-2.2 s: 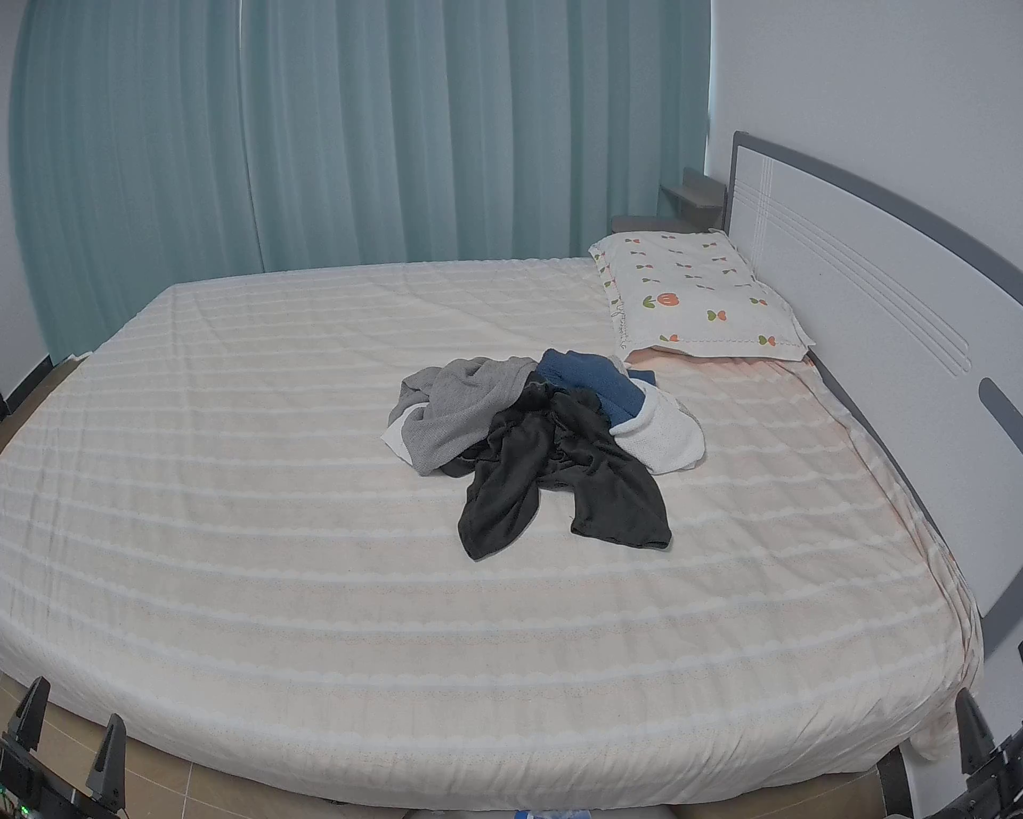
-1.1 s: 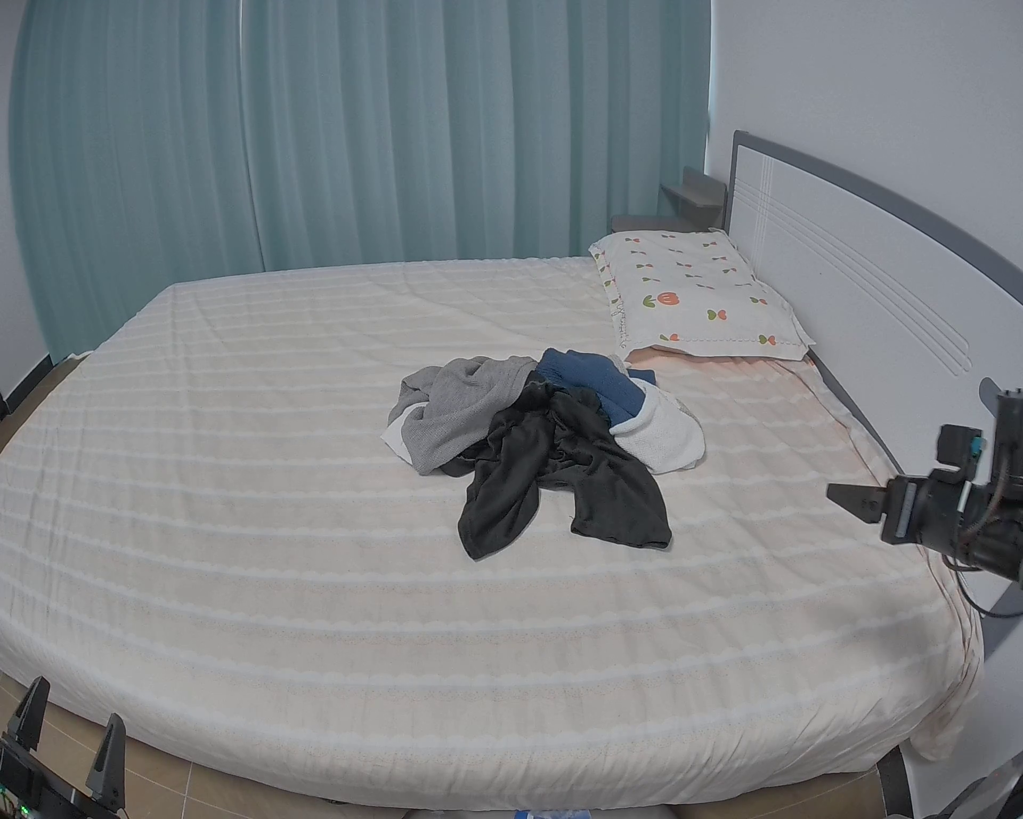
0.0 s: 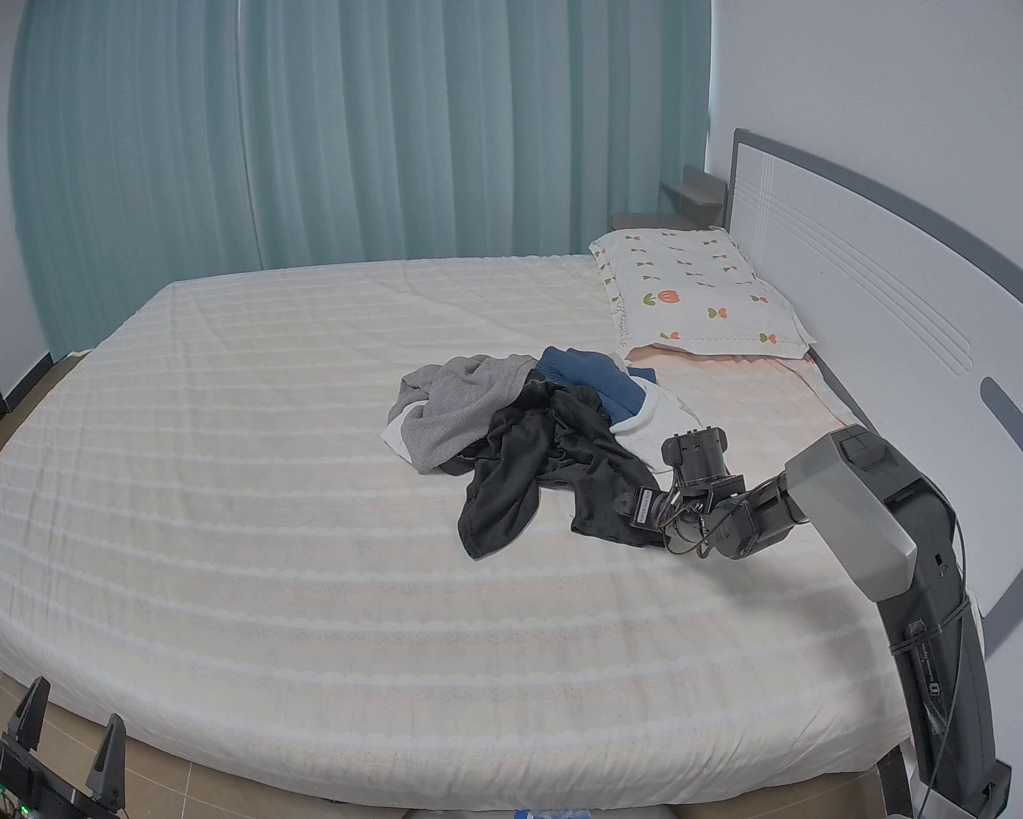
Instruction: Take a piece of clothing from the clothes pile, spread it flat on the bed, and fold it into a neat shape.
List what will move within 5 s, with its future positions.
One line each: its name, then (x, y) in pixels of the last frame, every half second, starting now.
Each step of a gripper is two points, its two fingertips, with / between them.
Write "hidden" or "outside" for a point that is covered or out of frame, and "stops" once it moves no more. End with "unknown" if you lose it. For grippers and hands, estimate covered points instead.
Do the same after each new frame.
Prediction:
black T-shirt: (559, 467) (561, 469) (562, 471) (583, 482) (612, 495) (618, 492) (623, 490) (628, 488) (632, 487) (636, 480) (636, 478)
robot's left gripper: (48, 681)/(118, 718) (48, 681)/(118, 718) (48, 681)/(118, 718) (49, 681)/(120, 720) (49, 681)/(121, 720) outside/(38, 632) (107, 555)/(180, 589) (257, 557)/(338, 575) (392, 581)/(475, 594) (447, 568)/(524, 578) (472, 536)/(545, 539)
robot's right gripper: (621, 497)/(679, 511) (635, 512)/(638, 513) (638, 522)/(642, 524) (675, 500)/(677, 502) (749, 388)/(750, 392) (744, 387)/(745, 391) (731, 362)/(733, 366) (755, 348)/(756, 352) (768, 350)/(769, 354) (770, 320)/(770, 324) (769, 318)/(770, 323)

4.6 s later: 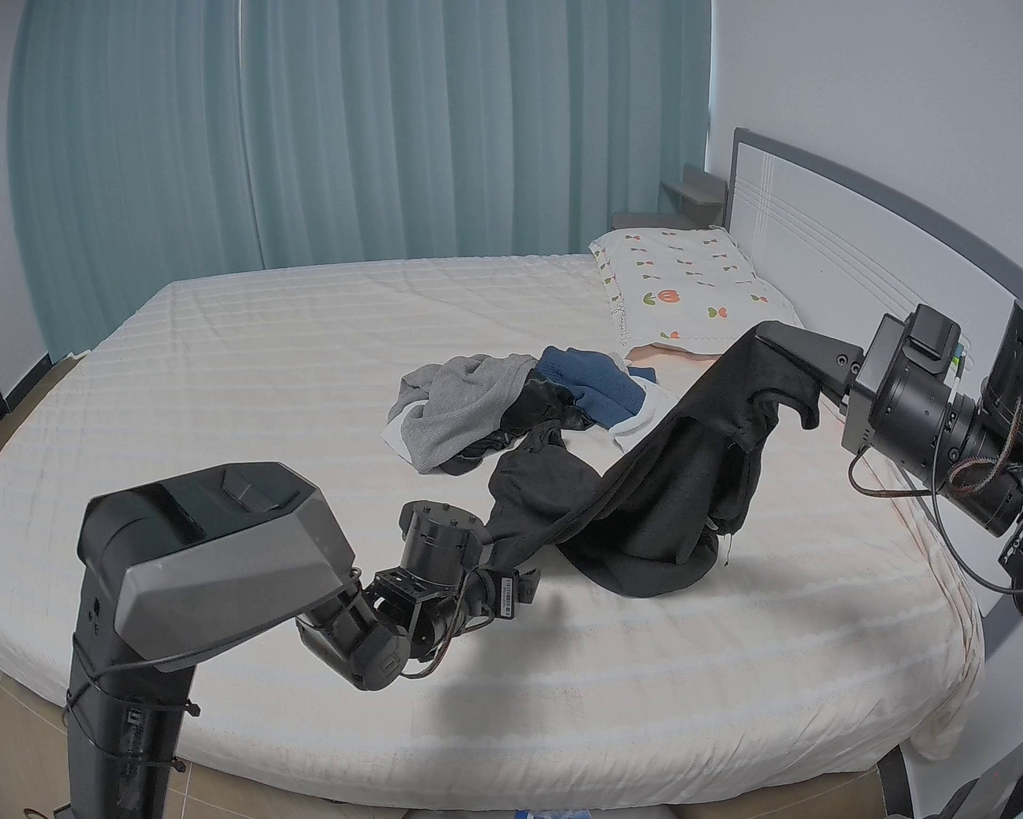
black T-shirt: (636, 478) (636, 478) (633, 493) (638, 478) (609, 512) (576, 540) (566, 540) (564, 539) (565, 536) (576, 526) (588, 517)
robot's left gripper: (456, 564)/(532, 573) (475, 540)/(541, 541) (474, 533)/(478, 532) (419, 380)/(423, 377) (431, 459)/(435, 456) (445, 551)/(449, 548) (454, 558)/(458, 554) (454, 561)/(458, 558) (440, 546)/(444, 543) (427, 531)/(431, 528) (418, 517)/(421, 513)
robot's right gripper: (770, 317)/(771, 322) (771, 319)/(772, 324) (745, 349)/(747, 353) (781, 208)/(783, 212) (707, 381)/(709, 384) (674, 442)/(676, 444) (673, 446)/(676, 448) (672, 450)/(675, 452) (671, 450)/(674, 453) (682, 442)/(685, 444) (698, 417)/(701, 419)

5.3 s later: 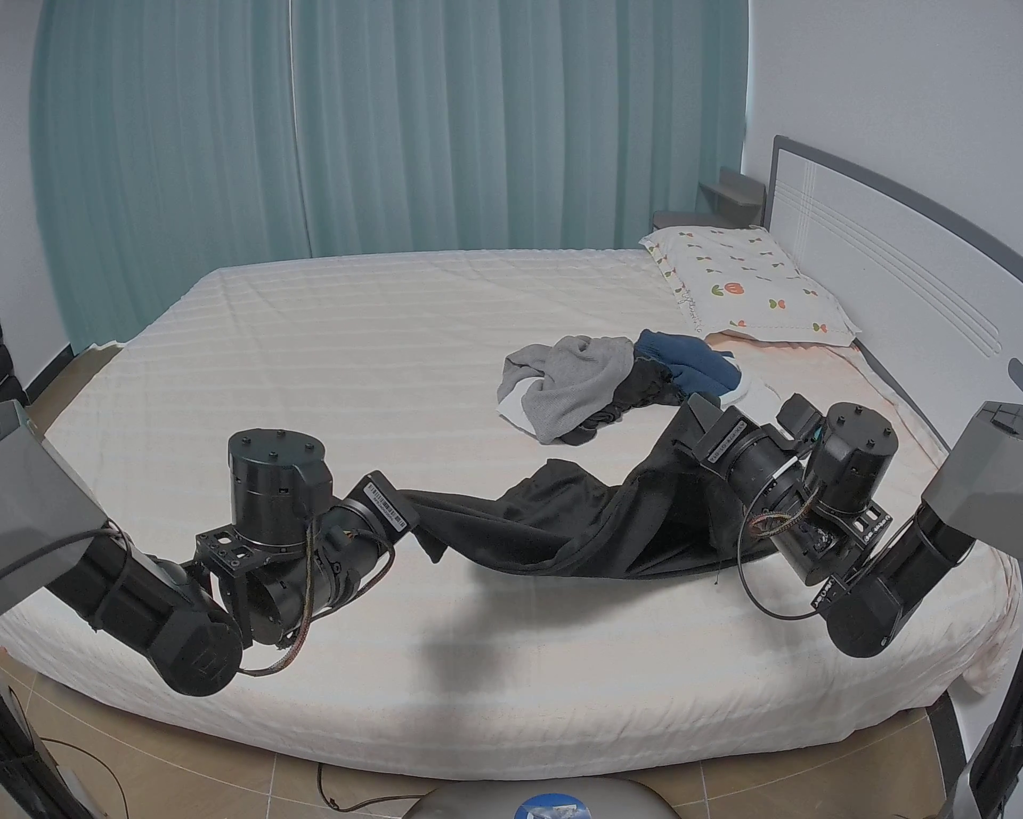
black T-shirt: (595, 512) (598, 514) (598, 517) (597, 520) (597, 524) (603, 508) (613, 463) (623, 418) (609, 409) (588, 456) (574, 519)
robot's left gripper: (405, 505)/(409, 502) (401, 499)/(404, 495) (403, 502)/(407, 499) (403, 504)/(407, 500) (400, 503)/(404, 499) (402, 506)/(406, 502) (386, 528)/(389, 524) (331, 430)/(335, 425) (313, 268)/(316, 263) (364, 322)/(368, 318) (404, 398)/(407, 394)
robot's right gripper: (699, 392)/(703, 395) (695, 389)/(698, 392) (688, 394)/(691, 397) (688, 393)/(691, 395) (674, 403)/(677, 405) (688, 398)/(691, 400) (761, 405)/(764, 407) (876, 181)/(878, 186) (890, 108)/(893, 113) (803, 192)/(806, 195) (725, 306)/(729, 308)

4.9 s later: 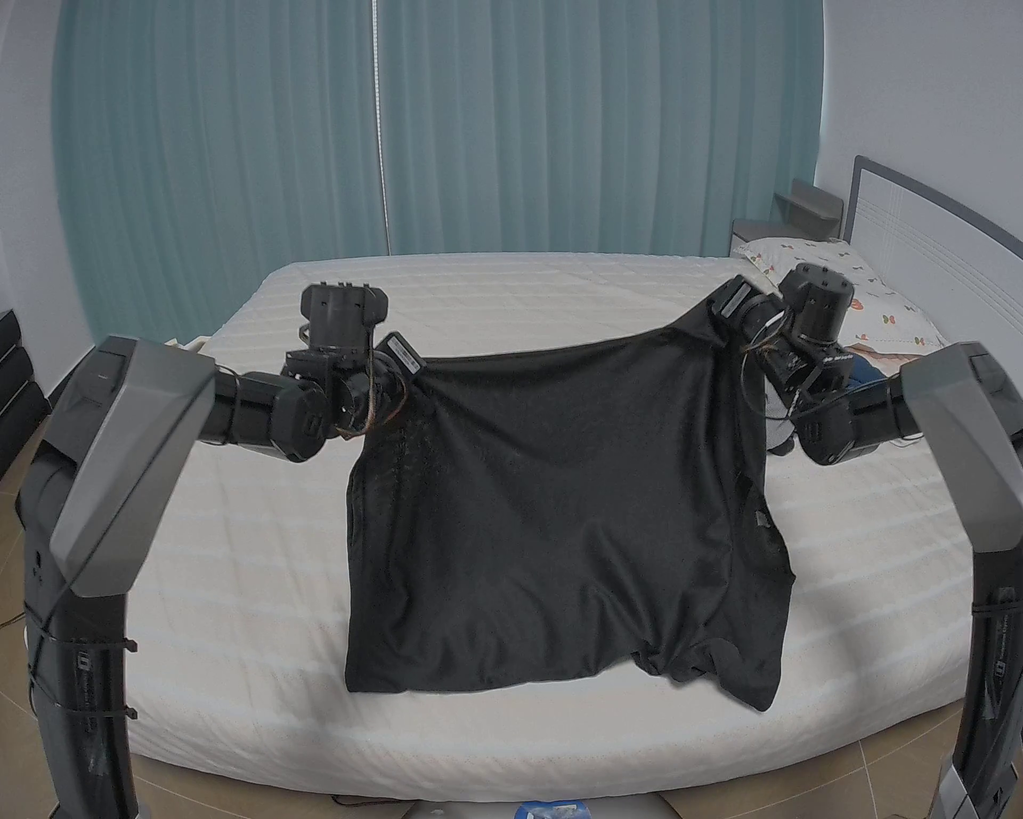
black T-shirt: (575, 509) (569, 559) (566, 572) (565, 571) (563, 569) (563, 563) (544, 561) (511, 563) (497, 566) (497, 568) (497, 557)
robot's left gripper: (397, 377)/(400, 374) (408, 453)/(429, 432) (368, 491)/(412, 443) (364, 499)/(410, 450) (352, 545)/(402, 494) (355, 584)/(400, 524) (361, 600)/(405, 538) (348, 609)/(397, 552) (323, 610)/(375, 558) (311, 630)/(363, 578) (297, 646)/(348, 595)
robot's right gripper: (737, 281)/(740, 283) (693, 374)/(715, 388) (708, 418)/(755, 447) (728, 412)/(770, 448) (745, 480)/(787, 518) (748, 511)/(787, 547) (740, 531)/(781, 565) (724, 548)/(765, 582) (708, 572)/(749, 605) (700, 583)/(742, 615) (694, 591)/(737, 622)

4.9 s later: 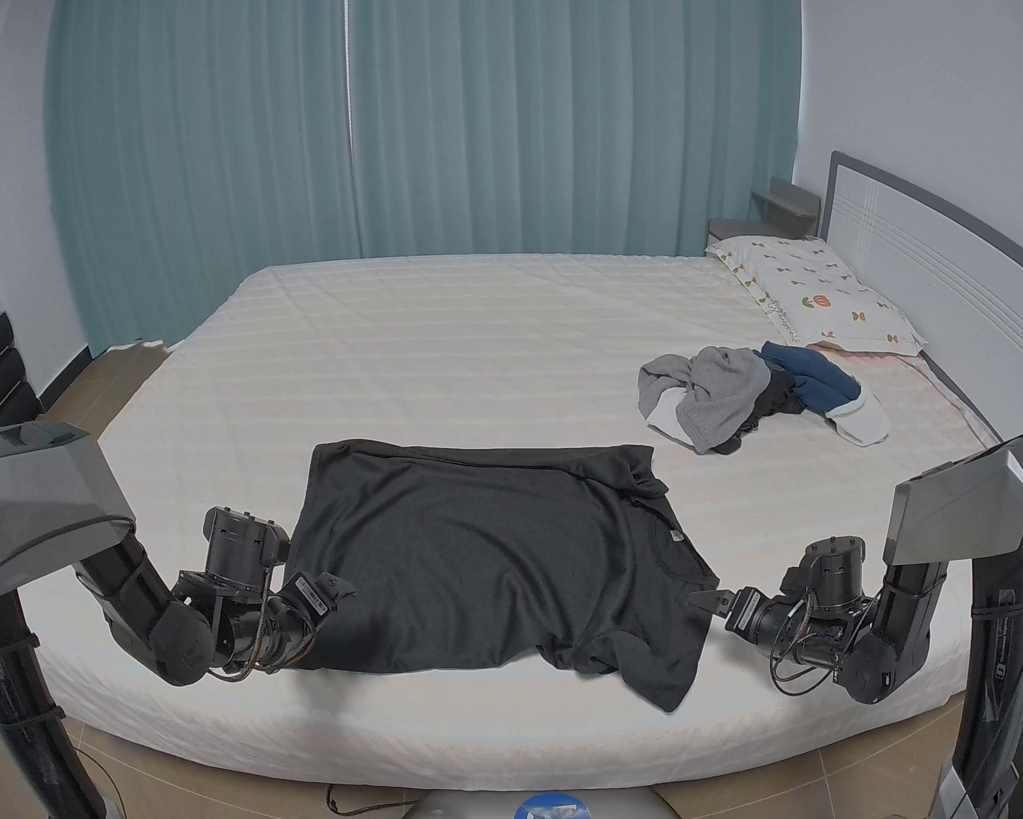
black T-shirt: (497, 561) (497, 537) (497, 537) (497, 535) (496, 534) (494, 533) (487, 522) (481, 513) stops
robot's left gripper: (300, 643)/(351, 592) (287, 654)/(339, 607) (282, 640)/(331, 595) (295, 613)/(298, 610) (277, 601)/(279, 598) (273, 597)/(275, 594) (263, 585)/(265, 582) (264, 587)/(266, 584) (265, 592)/(268, 589) stops
robot's right gripper: (694, 590)/(737, 621) (692, 592)/(735, 623) (690, 591)/(734, 621) (683, 590)/(727, 620) (665, 576)/(712, 606) (681, 542)/(683, 543) (680, 464)/(683, 466) (676, 445)/(678, 447) (660, 452)/(707, 480) (667, 482)/(716, 512) (617, 550)/(671, 580)

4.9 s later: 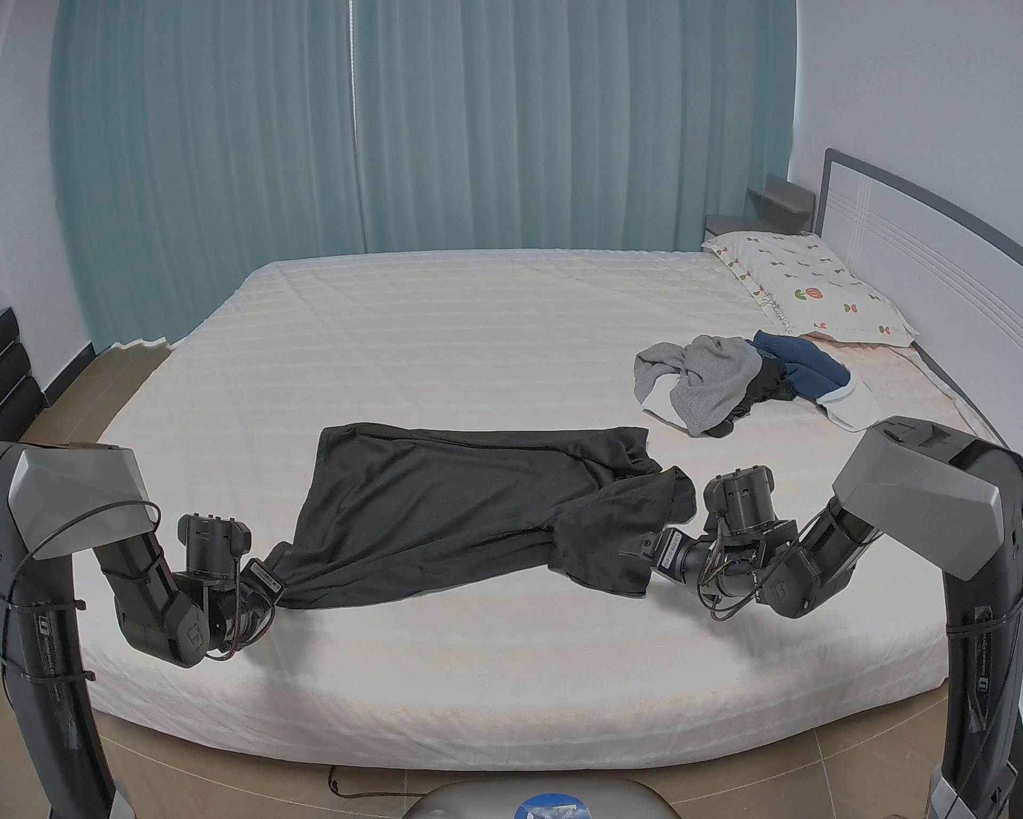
black T-shirt: (480, 510) (480, 510) (480, 511) (482, 520) (497, 542) (503, 567) (504, 584) (503, 589) (501, 594) (514, 596) (531, 597)
robot's left gripper: (266, 598)/(268, 595) (266, 599)/(268, 596) (266, 599)/(268, 596) (264, 610)/(267, 607) (263, 639)/(266, 637) (265, 679)/(268, 678) (253, 687)/(257, 687) (240, 699)/(266, 696) (222, 670)/(287, 657) (225, 648)/(285, 627) (228, 644)/(284, 616)
robot's right gripper: (625, 541)/(677, 572) (610, 545)/(661, 578) (636, 567)/(639, 569) (668, 583)/(671, 585) (728, 633)/(731, 634) (759, 690)/(762, 690) (748, 750)/(751, 750) (723, 752)/(773, 748) (714, 628)/(770, 652) (712, 538)/(749, 585) (711, 554)/(744, 603)

